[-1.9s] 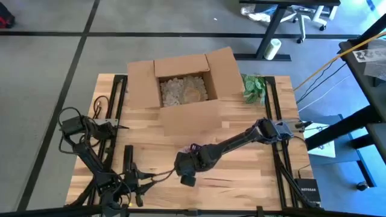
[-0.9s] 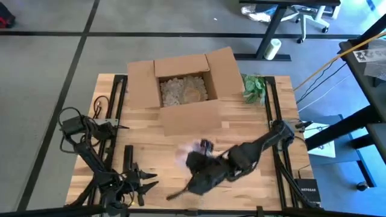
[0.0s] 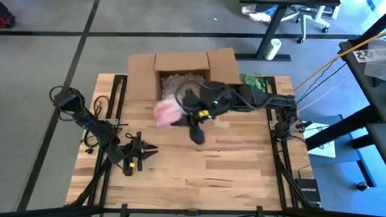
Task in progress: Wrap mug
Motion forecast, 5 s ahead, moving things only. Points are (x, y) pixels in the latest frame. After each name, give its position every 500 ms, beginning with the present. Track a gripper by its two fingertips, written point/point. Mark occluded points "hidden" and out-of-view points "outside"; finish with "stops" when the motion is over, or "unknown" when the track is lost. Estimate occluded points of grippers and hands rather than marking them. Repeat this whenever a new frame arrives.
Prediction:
pink mug in bubble wrap: (169, 112) (172, 77) (172, 80) (173, 82) (175, 85) (179, 87) (186, 87) (192, 87) stops
open cardboard box: (183, 86) (183, 86) (183, 86) (184, 86) (184, 86) (188, 86) (198, 86) (207, 87) stops
left gripper: (159, 151)/(158, 147) (162, 141)/(162, 137) (164, 130)/(157, 126) (159, 123)/(154, 119) (153, 116)/(151, 112) (151, 112)/(150, 108) stops
right gripper: (171, 124)/(174, 113) (172, 87)/(175, 76) (172, 88)/(175, 78) (173, 89)/(176, 80) (174, 90)/(177, 81) (178, 90)/(181, 82) (184, 90)/(186, 82) (189, 91)/(190, 82) (188, 90)/(191, 81) (188, 89)/(191, 81) (194, 83)/(195, 76)

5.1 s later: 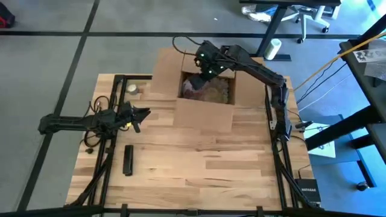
right gripper: (195, 81)/(195, 75) (208, 89)/(207, 83) (217, 114)/(217, 109) (222, 138)/(223, 136) (226, 138)/(226, 136) (231, 125)/(231, 123) (236, 113)/(236, 110) (242, 108)/(242, 106) (245, 105)/(245, 103) (245, 102)/(246, 100) (248, 100)/(250, 97)

